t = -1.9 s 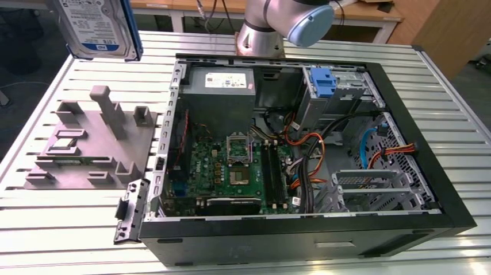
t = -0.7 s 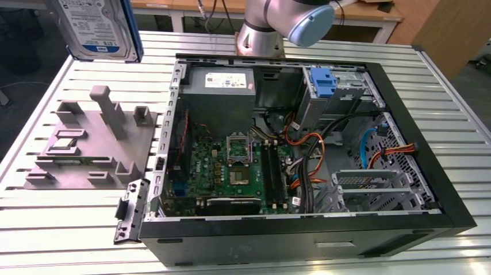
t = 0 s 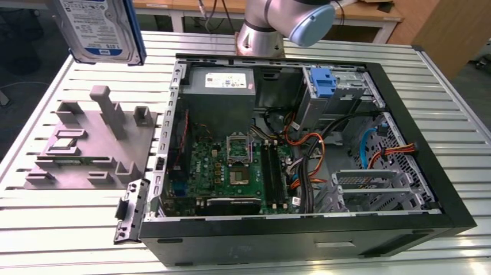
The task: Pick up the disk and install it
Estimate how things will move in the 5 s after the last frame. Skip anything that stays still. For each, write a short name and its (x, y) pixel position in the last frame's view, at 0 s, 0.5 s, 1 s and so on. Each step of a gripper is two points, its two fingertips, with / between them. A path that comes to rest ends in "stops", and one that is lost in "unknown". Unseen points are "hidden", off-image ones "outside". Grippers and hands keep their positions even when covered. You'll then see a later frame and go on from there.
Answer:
hard disk in blue caddy: (96, 20) (104, 20) (109, 20) (111, 20) (114, 20) (116, 21) (118, 21) (120, 21) (123, 22) stops

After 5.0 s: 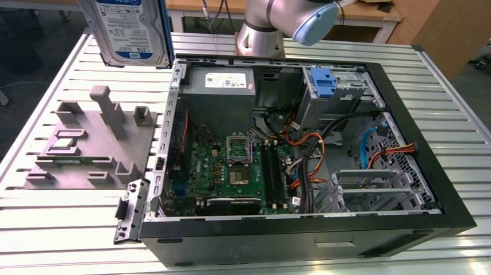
hard disk in blue caddy: (126, 23) (130, 26) (139, 27) (150, 28) (152, 32) (155, 35) (158, 39) (175, 40) (192, 40) (205, 41) (216, 41)
gripper: outside outside outside/(112, 1) outside/(121, 2) outside/(119, 6) (124, 1)/(118, 11) (135, 3)/(130, 14) (153, 4)/(149, 15) (169, 5)/(166, 16) (181, 6)/(179, 17) (193, 7)/(191, 18)

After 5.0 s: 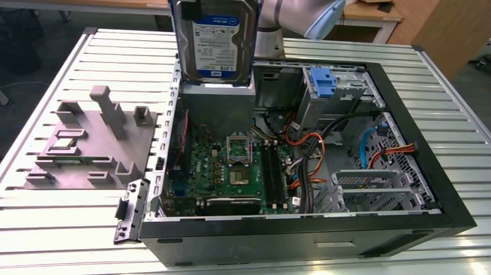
hard disk in blue caddy: (216, 41) (221, 43) (221, 45) (226, 47) (233, 48) (241, 49) (245, 50) (248, 51) (252, 52) (258, 52) (263, 52)
gripper: (193, 7)/(191, 18) (199, 8)/(197, 18) (199, 11)/(197, 23) (201, 14)/(199, 26) (211, 15)/(210, 27) (222, 16)/(221, 28) (224, 17)/(223, 28) (224, 19)/(223, 31) (229, 20)/(227, 31) (235, 20)/(234, 32) (241, 21)/(240, 32)

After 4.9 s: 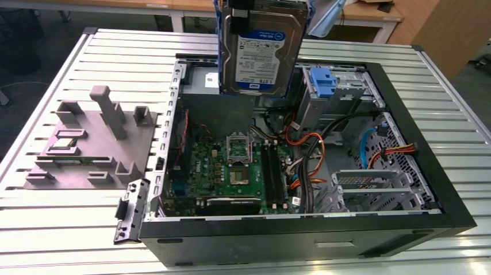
hard disk in blue caddy: (262, 52) (264, 52) (265, 52) (265, 54) (266, 57) (266, 60) (267, 64) (269, 67) (273, 69) (280, 70) (284, 70)
gripper: (240, 21)/(239, 32) (242, 21)/(241, 32) (243, 21)/(242, 32) (243, 22)/(242, 33) (243, 25)/(242, 36) (244, 29)/(243, 41) (244, 34)/(243, 46) (245, 37)/(244, 50) (249, 39)/(248, 51) (259, 40)/(259, 52) (262, 40)/(263, 53)

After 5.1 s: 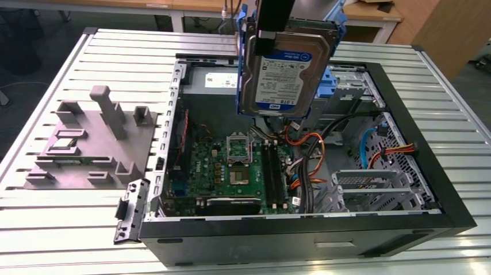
hard disk in blue caddy: (285, 70) (285, 70) (285, 71) (286, 74) (287, 78) (293, 81) (299, 84) (306, 88) (312, 91) (316, 92) (318, 95)
gripper: (262, 40)/(263, 53) (263, 40)/(263, 53) (263, 40)/(263, 53) (263, 42)/(263, 55) (264, 47)/(264, 60) (265, 53)/(265, 67) (266, 59)/(267, 73) (274, 60)/(275, 75) (287, 61)/(289, 75) (294, 61)/(296, 76) (294, 63)/(297, 78)

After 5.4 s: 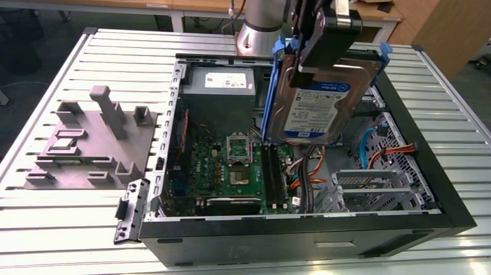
hard disk in blue caddy: (320, 99) (323, 103) (329, 104) (335, 105) (340, 108) (344, 110) (348, 114) (356, 117) (364, 120) (372, 121) (380, 123)
gripper: (295, 68)/(298, 83) (298, 73)/(301, 88) (303, 74)/(306, 90) (310, 75)/(314, 91) (317, 76)/(322, 92) (320, 80)/(325, 96) (324, 84)/(329, 101) (330, 87)/(336, 104) (339, 90)/(345, 107) (348, 92)/(354, 109) (358, 95)/(365, 112)

